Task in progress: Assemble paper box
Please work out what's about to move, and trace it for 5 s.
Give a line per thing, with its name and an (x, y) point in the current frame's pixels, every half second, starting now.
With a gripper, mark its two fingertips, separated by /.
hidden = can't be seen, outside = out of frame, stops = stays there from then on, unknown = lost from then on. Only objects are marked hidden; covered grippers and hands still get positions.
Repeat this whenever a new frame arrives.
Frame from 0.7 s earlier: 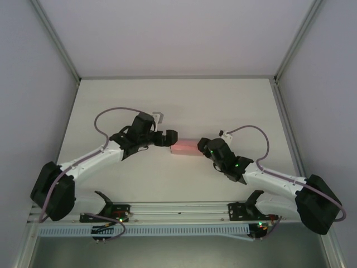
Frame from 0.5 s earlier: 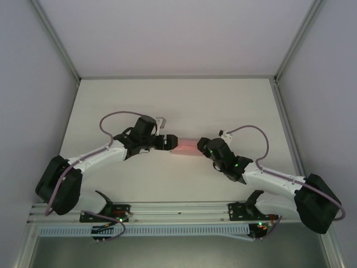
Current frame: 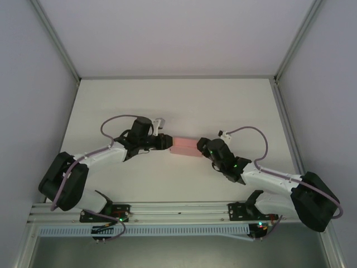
pink paper box: (186, 146) (186, 144) (186, 142) (186, 141) (186, 140) (186, 140) (186, 140) (186, 140) (186, 139) (186, 137) (186, 136)
robot's left gripper: (170, 141)/(173, 140) (171, 138)/(174, 137) (172, 137)/(173, 137) (172, 136)/(173, 136) (171, 135)/(174, 135) (165, 130)/(177, 131) (151, 118)/(169, 120) (121, 122)/(142, 119) (116, 121)/(136, 118) stops
robot's right gripper: (201, 140)/(208, 145) (201, 138)/(204, 140) (201, 136)/(204, 137) (201, 135)/(204, 135) (200, 133)/(203, 134) (199, 132)/(209, 134) (185, 129)/(202, 124) (182, 143)/(188, 125) (184, 143)/(186, 132) (185, 135)/(186, 128) (184, 132)/(184, 125)

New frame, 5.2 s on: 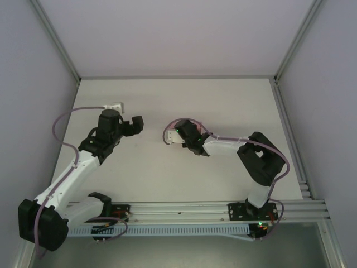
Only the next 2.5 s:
robot's left gripper: (117, 120)/(137, 117) (117, 121)/(138, 118) (116, 120)/(136, 117) (112, 120)/(133, 116) (98, 121)/(119, 117) (91, 123)/(111, 118)
robot's right gripper: (184, 133)/(184, 126) (186, 140)/(186, 128) (186, 149)/(187, 130) (186, 141)/(195, 119) (227, 115)/(249, 111) (244, 122)/(265, 125)

